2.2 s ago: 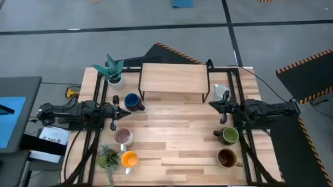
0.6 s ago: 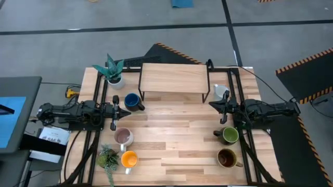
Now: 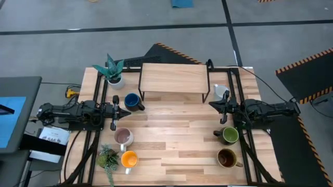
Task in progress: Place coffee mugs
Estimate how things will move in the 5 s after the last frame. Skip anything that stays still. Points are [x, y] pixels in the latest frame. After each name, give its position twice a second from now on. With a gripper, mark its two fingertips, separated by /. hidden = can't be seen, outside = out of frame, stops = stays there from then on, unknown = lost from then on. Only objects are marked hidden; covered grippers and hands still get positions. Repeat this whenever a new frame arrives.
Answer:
white and pale blue mug: [221, 94] [221, 94] [221, 94] [221, 94] [221, 94] [221, 94] [221, 94] [225, 85] [230, 76] [205, 64] [199, 68]
robot's right gripper: [209, 103]/[209, 102] [209, 103]/[209, 102] [209, 103]/[209, 102] [231, 80]/[231, 79] [222, 76]/[225, 75] [226, 88]/[234, 89] [225, 95]/[233, 96] [226, 95]/[232, 96] [237, 83]/[238, 83] [214, 62]/[215, 62] [204, 66]/[205, 66]

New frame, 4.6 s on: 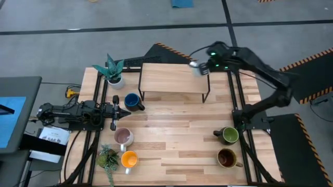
robot's right gripper: [208, 65]/[208, 65] [206, 65]/[207, 64] [207, 63]/[208, 63] [207, 65]/[208, 65] [206, 64]/[207, 64] [204, 64]/[209, 63] [207, 57]/[214, 57] [213, 88]/[216, 85] [229, 130]/[231, 124] [227, 132]/[226, 124] [228, 132]/[226, 125]

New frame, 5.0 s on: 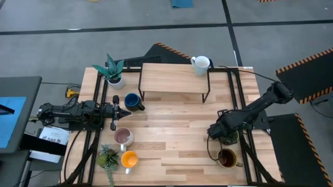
black mug with green interior: [227, 136] [216, 128] [196, 107] [190, 86] [194, 81] [196, 81] stops
robot's right gripper: [228, 132]/[226, 125] [223, 124]/[223, 123] [198, 92]/[198, 91] [191, 77]/[191, 76] [202, 79]/[202, 79] [203, 79]/[203, 78] [203, 74]/[203, 74] [202, 74]/[202, 72] [202, 76]/[203, 69] [205, 72]/[208, 67] [207, 94]/[208, 89]

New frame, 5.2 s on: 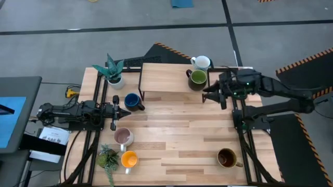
black mug with blue interior: [134, 102] [134, 102] [134, 102] [134, 102] [134, 102] [134, 102] [133, 104] [136, 102] [158, 79] [170, 68] [174, 67]
robot's left gripper: [131, 114]/[131, 114] [128, 107]/[128, 107] [122, 97]/[122, 97] [128, 104]/[129, 108] [134, 103]/[135, 110] [133, 105]/[133, 112] [133, 110]/[133, 111] [133, 115]/[133, 115] [160, 84]/[160, 84] [173, 76]/[173, 76] [176, 73]/[176, 74]
robot's right gripper: [203, 96]/[203, 91] [195, 84]/[195, 80] [193, 81]/[193, 77] [199, 81]/[199, 77] [205, 81]/[205, 77] stops

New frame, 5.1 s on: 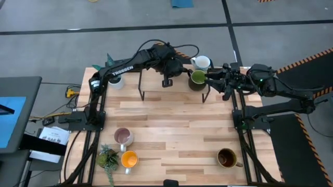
robot's left gripper: [176, 74]/[176, 75] [177, 73]/[177, 74] [178, 70]/[178, 74] [181, 67]/[181, 72] [180, 63]/[181, 68] [178, 60]/[179, 66] [165, 72]/[165, 78] [155, 86]/[154, 92] [144, 89]/[143, 94] stops
robot's right gripper: [205, 80]/[205, 75] [205, 80]/[205, 75] [205, 80]/[205, 75] [205, 80]/[205, 75] [205, 80]/[205, 75] [205, 80]/[205, 75] [205, 80]/[205, 75] [205, 82]/[205, 77] [216, 122]/[216, 120] [230, 148]/[230, 142] [225, 154]/[225, 147]

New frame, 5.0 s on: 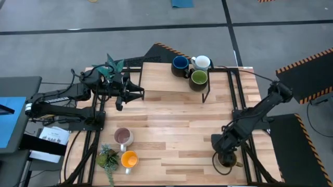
olive mug with brown interior: [228, 158] [221, 156] [195, 136] [185, 125] [180, 118] [178, 116] [177, 115] [177, 115] [177, 115] [175, 114] [172, 111]
robot's left gripper: [144, 89]/[143, 94] [144, 90]/[144, 95] [144, 90]/[144, 95] [145, 86]/[145, 90] [153, 86]/[153, 91] [153, 84]/[153, 89] [153, 85]/[153, 89] [160, 93]/[159, 98] [171, 105]/[173, 108] [172, 106]/[175, 110] [170, 111]/[173, 114]
robot's right gripper: [225, 154]/[224, 147] [220, 149]/[220, 147] [196, 129]/[197, 127] [185, 117]/[186, 116] [184, 112]/[185, 111] [182, 112]/[184, 111] [180, 113]/[184, 109] [190, 108]/[194, 103] [205, 99]/[211, 94] stops

